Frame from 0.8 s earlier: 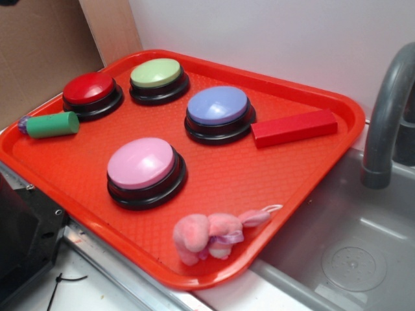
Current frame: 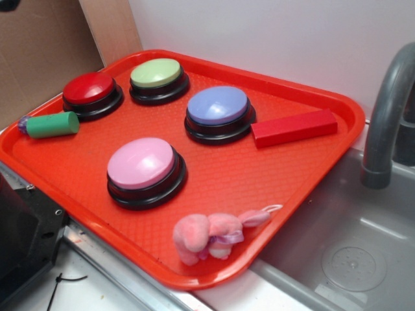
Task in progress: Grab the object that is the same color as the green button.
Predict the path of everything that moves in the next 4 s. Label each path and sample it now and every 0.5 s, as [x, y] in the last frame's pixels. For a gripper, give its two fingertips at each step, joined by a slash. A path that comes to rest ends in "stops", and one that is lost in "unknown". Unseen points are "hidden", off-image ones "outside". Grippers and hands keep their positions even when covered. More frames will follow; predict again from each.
green cylinder: [53, 125] [53, 125] [53, 125] [53, 125] [53, 125] [53, 125] [56, 128] [63, 114] [68, 106]
robot's right gripper: outside/[7, 3] outside/[10, 19] outside/[16, 43] outside/[22, 67] [6, 127]/[37, 95] [28, 140]/[49, 112] [46, 151]/[65, 123] [57, 153]/[72, 129] [69, 108]/[98, 85]

